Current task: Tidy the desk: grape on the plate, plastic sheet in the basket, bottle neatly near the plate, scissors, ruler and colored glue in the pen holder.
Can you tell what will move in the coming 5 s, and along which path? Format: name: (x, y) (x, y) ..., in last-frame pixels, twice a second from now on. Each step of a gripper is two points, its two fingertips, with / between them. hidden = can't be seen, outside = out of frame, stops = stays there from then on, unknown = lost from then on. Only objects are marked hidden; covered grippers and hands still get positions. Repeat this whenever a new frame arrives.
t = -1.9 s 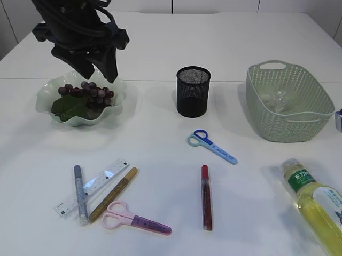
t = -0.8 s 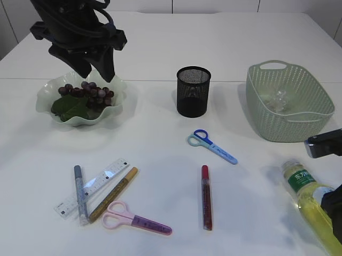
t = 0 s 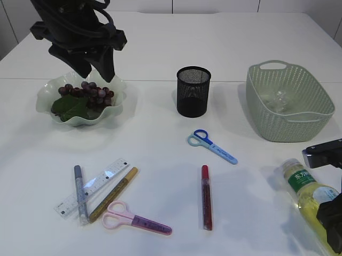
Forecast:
bottle of yellow drink: (322, 213) (321, 213) (323, 212) (319, 212) (315, 211) (306, 198) (290, 180) (251, 168) (242, 90) (236, 43) (235, 38)
robot's left gripper: (90, 74)/(110, 78) (90, 74)/(110, 78) (90, 74)/(110, 78) (90, 74)/(110, 78) (90, 74)/(110, 78) (92, 74)/(108, 77) (122, 80)/(139, 80) (120, 77)/(136, 78) (126, 70)/(137, 67) (137, 65)/(143, 59) (138, 61)/(142, 57)
robot's right gripper: (336, 248)/outside (334, 253)/outside outside outside outside (315, 237)/(337, 227) (292, 222)/(311, 209) (243, 216)/(252, 200) (224, 117)/(230, 109) (218, 81)/(222, 78) (218, 81)/(220, 68)

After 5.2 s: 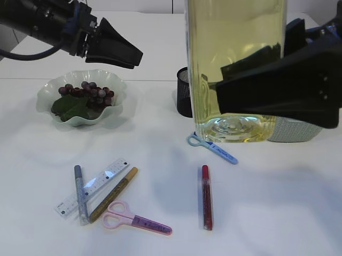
bottle of yellow drink: (235, 43) (209, 56) (206, 58) (205, 62) (205, 64) (205, 67) (205, 67) (204, 72) (203, 75) (194, 72) (185, 68)
robot's left gripper: (137, 63)/(141, 60) (137, 54)/(141, 53) (133, 58)/(138, 59) (132, 86)/(136, 88) (108, 72)/(111, 74) (130, 46)/(132, 50) (162, 51)/(165, 57) (183, 65)/(191, 75) (194, 58)/(202, 67) (195, 57)/(203, 65) (200, 55)/(207, 63)
robot's right gripper: (218, 90)/(219, 68) (198, 108)/(201, 86) (195, 105)/(201, 89) (195, 104)/(200, 88) (195, 107)/(200, 90) (196, 109)/(200, 92) (195, 108)/(201, 93) (196, 108)/(202, 95) (193, 117)/(198, 103) (186, 114)/(192, 99) (175, 108)/(181, 92)

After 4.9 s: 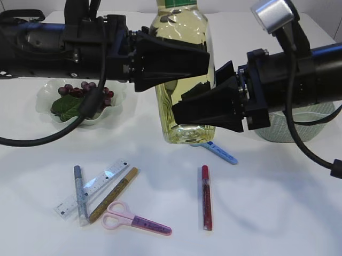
bottle of yellow drink: (184, 68) (185, 68) (186, 67) (186, 67) (186, 69) (187, 74) (188, 79) (189, 77) (187, 77) (168, 67) (151, 60)
robot's left gripper: (198, 56)/(204, 64) (201, 53)/(208, 61) (201, 54)/(207, 61) (201, 54)/(207, 60) (202, 55)/(207, 62) (204, 63)/(208, 72) (203, 64)/(208, 73) (204, 60)/(209, 69) (203, 62)/(209, 72) (176, 51)/(184, 57) (162, 47)/(171, 52)
robot's right gripper: (175, 109)/(181, 93) (175, 108)/(181, 92) (176, 108)/(182, 92) (176, 108)/(182, 92) (174, 111)/(183, 92) (172, 104)/(181, 87) (172, 106)/(183, 92) (173, 109)/(185, 96) (172, 121)/(185, 107) (178, 143)/(192, 130) (197, 163)/(213, 152)

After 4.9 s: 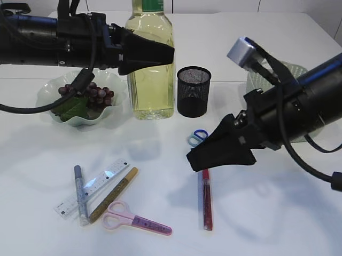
bottle of yellow drink: (151, 60) (150, 59) (137, 62) (112, 70) (79, 84) (46, 98) (13, 112) (9, 92) (5, 72) (2, 65) (1, 74)
robot's left gripper: (162, 47)/(171, 52) (160, 48)/(170, 52) (144, 54)/(157, 58) (119, 67)/(134, 75) (101, 80)/(116, 90) (60, 96)/(78, 98) (11, 115)/(33, 114) (7, 105)/(29, 104) (8, 72)/(30, 71) outside/(1, 51) outside/(11, 62)
robot's right gripper: (192, 161)/(207, 150) (240, 183)/(264, 173) (292, 193)/(320, 178) (309, 184)/(337, 168) (322, 184)/outside (327, 182)/outside (331, 180)/outside (331, 180)/outside (323, 172)/outside (310, 159)/outside (296, 165)/(330, 155)

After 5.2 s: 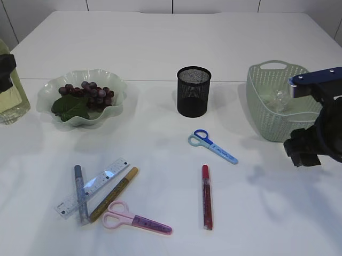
bottle of yellow drink: (1, 77) (12, 89) (22, 100) (33, 119) (43, 120) (47, 117) (46, 118) (39, 118) (36, 118) stops
robot's left gripper: outside/(11, 59) outside/(16, 61) (13, 84)/(38, 88) (33, 115)/(56, 119) (43, 115)/(64, 118) (46, 113)/(67, 116) (42, 113)/(63, 116) (33, 114)/(59, 116) (32, 115)/(58, 116) (31, 114)/(60, 116) (33, 114)/(62, 117)
robot's right gripper: (298, 161)/(332, 153) (323, 118)/outside (324, 124)/outside (323, 119)/outside stops

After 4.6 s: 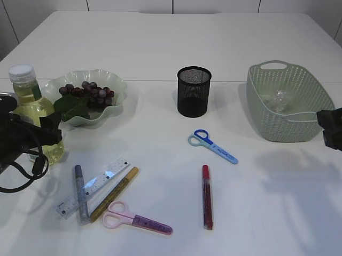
robot's left gripper: (31, 114)/(60, 116) (33, 113)/(62, 116) (28, 98)/(57, 100) (13, 68)/(45, 71) outside/(29, 55) outside/(6, 34) outside outside outside outside outside
robot's right gripper: (323, 118)/outside (323, 118)/outside (324, 118)/outside (325, 117)/outside (325, 117)/outside outside outside outside outside (330, 216)/outside (304, 180)/(332, 165)

